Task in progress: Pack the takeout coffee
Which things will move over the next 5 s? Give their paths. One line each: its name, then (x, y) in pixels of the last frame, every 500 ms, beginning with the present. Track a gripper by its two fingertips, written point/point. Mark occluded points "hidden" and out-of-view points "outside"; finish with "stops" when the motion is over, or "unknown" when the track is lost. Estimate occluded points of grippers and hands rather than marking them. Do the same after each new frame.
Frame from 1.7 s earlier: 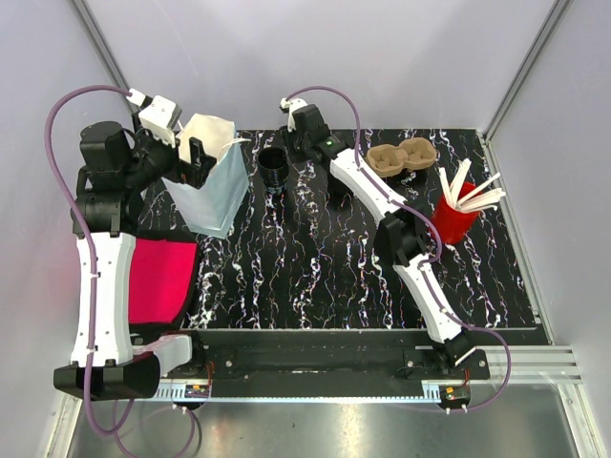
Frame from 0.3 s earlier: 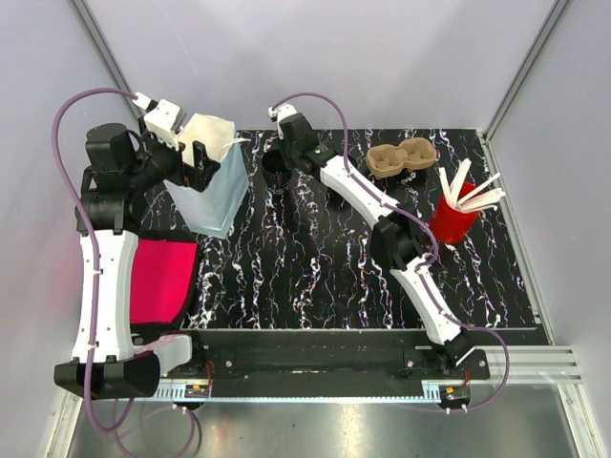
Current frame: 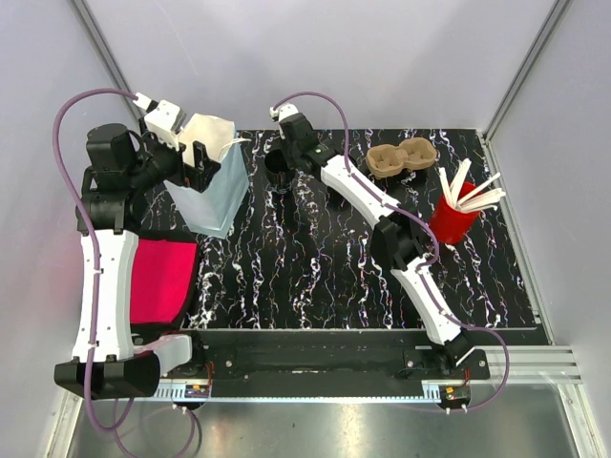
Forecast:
black coffee cup: (280, 169) (296, 165) (303, 163) (304, 162) (305, 161) (305, 161) (304, 161) (304, 161) (307, 157) (312, 156) (314, 157)
black cup stack: (280, 173) (296, 169) (303, 166) (304, 165) (305, 165) (305, 165) (305, 165) (305, 165) (309, 162) (313, 161) (315, 162)
robot's right gripper: (293, 156)/(293, 156) (312, 151)/(312, 151) (314, 150)/(318, 149) (316, 151)/(321, 149) (318, 146)/(321, 145) (317, 147)/(320, 147) (318, 147)/(318, 147) (318, 147)/(318, 147) (318, 137)/(318, 137) (325, 135)/(325, 135) (329, 141)/(329, 141)

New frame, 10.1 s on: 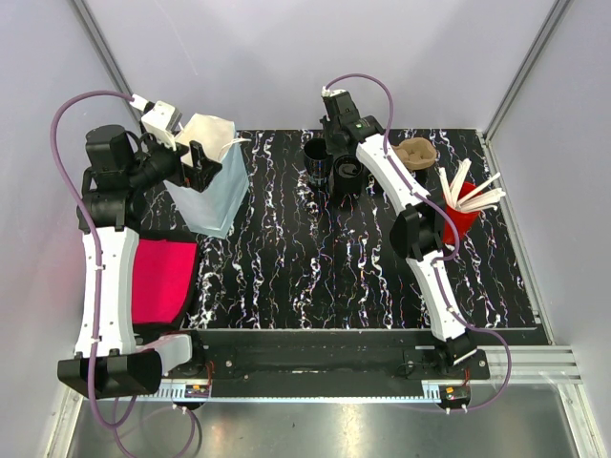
black coffee cup: (318, 158) (317, 158) (317, 159) (317, 158) (319, 155) (320, 147) (323, 146) (330, 199) (326, 224) (326, 227) (326, 229)
robot's left gripper: (189, 149)/(220, 163) (189, 149)/(220, 163) (189, 149)/(220, 163) (189, 149)/(220, 163) (189, 149)/(220, 163) (189, 149)/(220, 162) (189, 148)/(220, 162) (212, 148)/(241, 169) (244, 173)/(269, 194) stops
robot's right gripper: (332, 149)/(334, 149) (333, 149)/(333, 149) (333, 149)/(333, 149) (333, 145)/(333, 145) (334, 142)/(334, 142) (337, 127)/(337, 127) (340, 117)/(340, 117) (345, 191)/(345, 191) (339, 210)/(339, 210) stops

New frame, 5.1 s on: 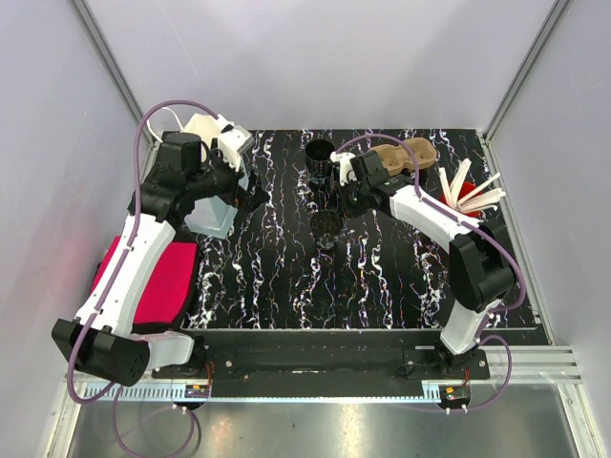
robot's left gripper: (245, 175)/(269, 196) (244, 174)/(269, 194) (239, 174)/(265, 193) (208, 148)/(241, 164) (179, 146)/(216, 160) (168, 158)/(205, 170) (167, 161)/(204, 172) (173, 162)/(209, 172) (183, 165)/(218, 176) (197, 169)/(229, 182) (201, 172)/(232, 185)
robot's right gripper: (339, 215)/(339, 215) (337, 211)/(343, 208) (337, 203)/(345, 198) (335, 198)/(350, 189) (342, 187)/(364, 174) (365, 178)/(391, 166) (395, 170)/(422, 163) (394, 163)/(415, 160) (378, 163)/(391, 163) (361, 159)/(372, 158) (359, 164)/(367, 163)

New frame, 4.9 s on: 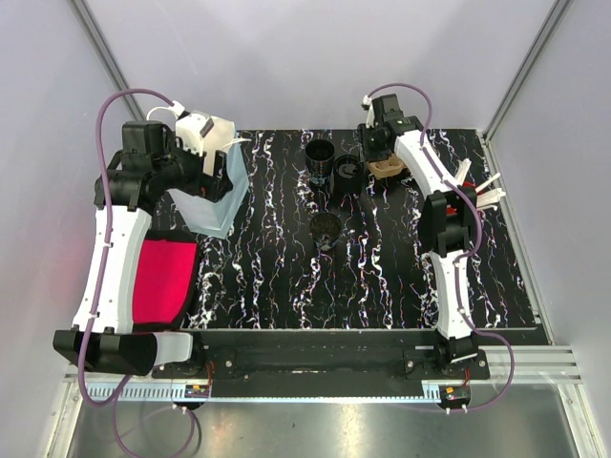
black cup lid: (348, 167) (348, 167) (349, 162) (349, 157) (350, 153) (344, 163) (333, 183) (329, 206) (329, 204) (332, 198) (331, 198)
robot's left gripper: (200, 172)/(231, 184) (202, 172)/(232, 185) (202, 174)/(233, 187) (202, 174)/(232, 187) (239, 172)/(263, 202) (258, 148)/(273, 185) (303, 161)/(298, 203) (311, 174)/(301, 214) (317, 185)/(308, 218) (322, 197)/(318, 212) (324, 204)/(323, 210)
robot's right gripper: (360, 162)/(368, 161) (360, 166)/(364, 166) (362, 166)/(363, 165) (364, 156)/(364, 156) (365, 146)/(365, 146) (356, 166)/(356, 166) (331, 174)/(331, 174) (326, 193)/(326, 193) (325, 188)/(325, 188) (324, 189)/(324, 189) (326, 189)/(326, 179)

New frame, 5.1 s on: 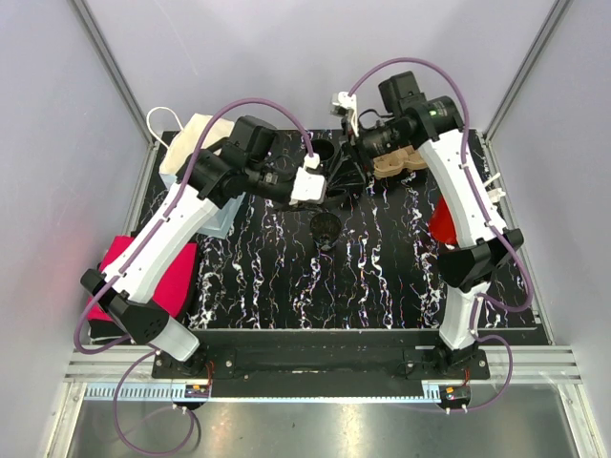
black cup lid: (331, 198) (324, 205) (316, 208) (320, 202) (323, 198) (323, 198) (323, 197) (324, 196) (324, 196) (321, 191) (316, 182)
robot's left gripper: (325, 204)/(324, 209) (320, 208)/(320, 213) (315, 198)/(316, 200) (322, 204)/(321, 204) (323, 205)/(323, 205) (323, 205)/(322, 204) (319, 202)/(319, 202) (316, 200)/(315, 199) (316, 200)/(316, 199) (314, 198)/(314, 198) (307, 193)/(307, 193)
robot's right gripper: (328, 184)/(329, 173) (371, 201)/(381, 178) (353, 225)/(353, 201) (333, 240)/(329, 220) (330, 231)/(328, 219) (327, 225)/(326, 218) (324, 220)/(324, 220) (326, 218)/(326, 218) (326, 217)/(326, 217) (328, 218)/(327, 211) (334, 226)/(333, 208)

